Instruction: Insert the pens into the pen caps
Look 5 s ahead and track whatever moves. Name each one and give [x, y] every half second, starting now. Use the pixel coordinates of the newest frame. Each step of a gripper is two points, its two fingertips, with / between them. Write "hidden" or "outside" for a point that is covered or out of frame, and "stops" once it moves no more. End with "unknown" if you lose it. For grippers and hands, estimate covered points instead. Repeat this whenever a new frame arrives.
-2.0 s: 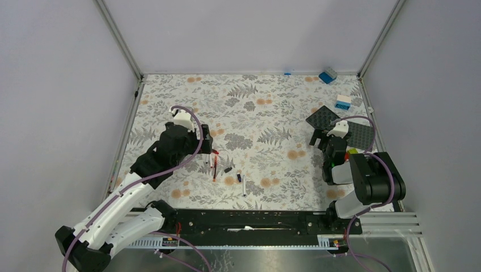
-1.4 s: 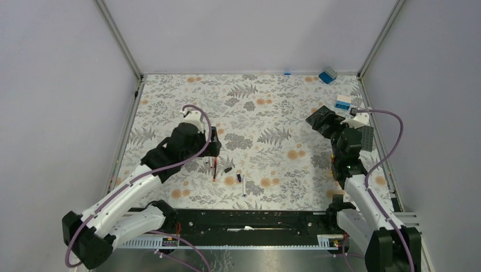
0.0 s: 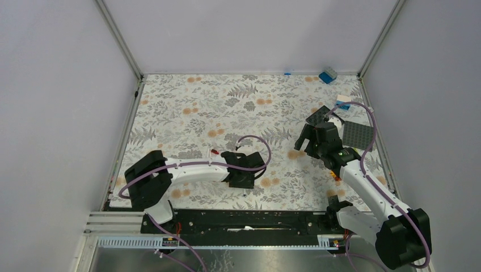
white pen with blue tip: [244, 186] [245, 186] [248, 183] [260, 167] [262, 148] [263, 142] [261, 141] [261, 141] [261, 141] [266, 142] [274, 144]
robot's left gripper: [239, 185]/[248, 185] [243, 183]/[249, 184] [248, 182]/[249, 182] [262, 161]/[263, 161] [262, 143]/[262, 143] [263, 139]/[263, 139] [262, 139]/[262, 139] [261, 140]/[262, 140] [259, 141]/[261, 140] [239, 149]/[248, 147] [229, 166]/[241, 164]
robot's right gripper: [296, 144]/[315, 151] [296, 145]/[315, 152] [299, 146]/[318, 154] [288, 145]/[305, 150] [273, 150]/[280, 149] [265, 152]/[267, 150] [259, 152]/[260, 150] [259, 149]/[259, 148] [258, 148]/[258, 148] [264, 147]/[265, 147] [272, 148]/[273, 148]

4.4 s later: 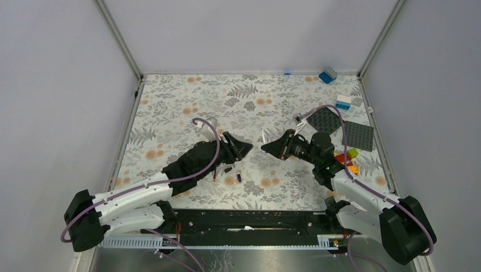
white pen with blue tip: [265, 141] [273, 143] [275, 144] [275, 144] [275, 144] [275, 144] [275, 144] [275, 144] [274, 144] [271, 145] [263, 145]
robot's left gripper: [244, 146]/[251, 144] [232, 162]/[243, 160] [230, 171]/[242, 170] [235, 174]/[244, 174] [236, 176]/[241, 176] [236, 175]/[244, 176] [235, 174]/[244, 174] [235, 174]/[244, 175] [238, 175]/[241, 175] [241, 159]/[243, 159] [221, 135]/[222, 135]
robot's right gripper: [262, 146]/[262, 146] [272, 149]/[273, 149] [272, 150]/[274, 149] [272, 150]/[274, 149] [272, 150]/[273, 149] [271, 149]/[273, 149] [271, 149]/[273, 149] [271, 150]/[272, 150] [270, 150]/[272, 150] [268, 153]/[269, 152] [262, 150]/[263, 149]

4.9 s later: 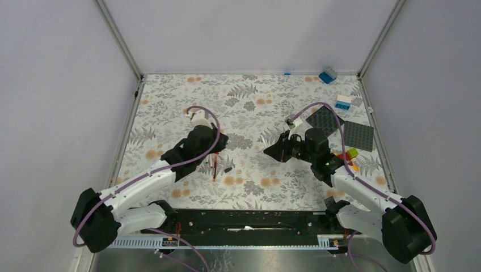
white pen with blue tip: [266, 145] [255, 144] [245, 145] [241, 149] [239, 145] [240, 145] [240, 144] [239, 143] [238, 141] [236, 139] [234, 138]
blue pen cap: hidden [222, 128] [225, 128] [231, 131] [232, 134] [234, 134] [234, 134] [234, 134] [232, 132] [230, 131] [229, 130]
robot's left gripper: [225, 137]/[227, 137] [220, 126]/[221, 126] [223, 123]/[223, 123] [229, 124]/[229, 124] [230, 127]/[230, 127] [231, 128]/[232, 128] [232, 128]/[233, 128] [232, 128]/[233, 128] [231, 128]/[231, 128] [229, 127]/[230, 127] [227, 128]/[227, 128]
robot's right gripper: [264, 151]/[265, 150] [253, 150]/[254, 149] [245, 152]/[246, 151] [242, 156]/[242, 155] [241, 154]/[242, 153] [242, 154]/[242, 153] [241, 152]/[242, 151] [240, 150]/[241, 149] [239, 148]/[239, 147] [237, 146]/[238, 145] [234, 147]/[235, 146]

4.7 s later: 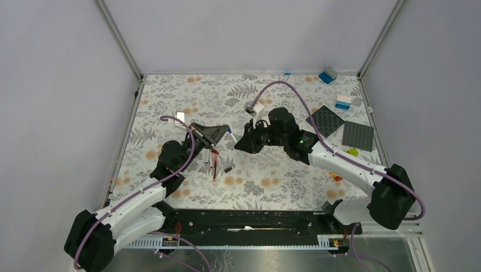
white pen with blue tip: [234, 139] [234, 137] [233, 136] [232, 138] [233, 140] [235, 130] [248, 129] [259, 133] [262, 137] stops
blue pen cap: [229, 131] [228, 129] [227, 128] [228, 129] [228, 132] [230, 123] [245, 121] [255, 123] hidden [259, 129] [259, 129]
robot's left gripper: [228, 127]/[229, 126] [225, 127]/[225, 127] [225, 127]/[225, 127] [227, 128]/[228, 127] [227, 131]/[228, 131] [228, 142]/[235, 138] [211, 145]/[225, 139] [191, 149]/[210, 144] [183, 150]/[204, 146] [185, 150]/[206, 148] [194, 154]/[213, 153]
robot's right gripper: [235, 146]/[236, 145] [234, 145]/[235, 144] [233, 145]/[234, 145] [234, 145]/[235, 145] [235, 148]/[236, 147] [237, 138]/[238, 137] [249, 137]/[251, 136] [262, 143]/[263, 142] [263, 142]/[266, 142] [260, 141]/[270, 141] [269, 131]/[284, 131]

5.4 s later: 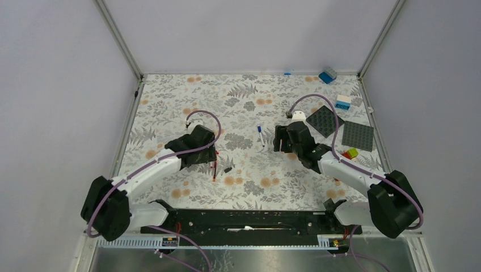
white pen with black tip: [209, 158] [209, 158] [209, 158] [209, 157] [208, 155] [207, 153] [207, 154] [208, 153] [217, 146] [228, 141] [241, 145]
robot's left gripper: [195, 158]/[211, 156] [196, 158]/[207, 156] [200, 159]/[208, 157] [203, 156]/[208, 155] [204, 154]/[209, 153] [204, 152]/[210, 151] [208, 150]/[209, 150] [207, 152]/[208, 151] [217, 141]/[217, 141] [228, 138]/[228, 138] [243, 142]/[243, 142]
robot's right gripper: [274, 142]/[288, 141] [273, 139]/[287, 138] [273, 140]/[287, 139] [273, 140]/[287, 139] [273, 140]/[287, 139] [273, 140]/[287, 139] [273, 140]/[287, 139] [270, 141]/[283, 139] [254, 143]/[262, 141] [252, 138]/[256, 136] [249, 141]/[253, 139]

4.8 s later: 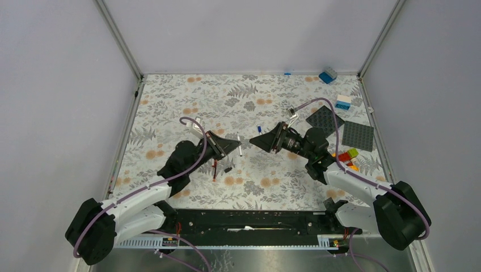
white pen with black tip: [240, 146] [243, 143] [245, 142] [245, 142] [244, 143] [244, 144] [243, 146] [243, 146] [243, 146] [243, 147] [252, 145]
robot's right gripper: [250, 140]/[253, 138] [249, 143]/[251, 142] [246, 148]/[247, 147] [244, 147]/[245, 147] [243, 147]/[244, 147] [243, 153]/[243, 153] [241, 155]/[244, 152] [241, 155]/[243, 153] [241, 153]/[242, 152] [241, 151]/[241, 151] [245, 150]/[245, 150]

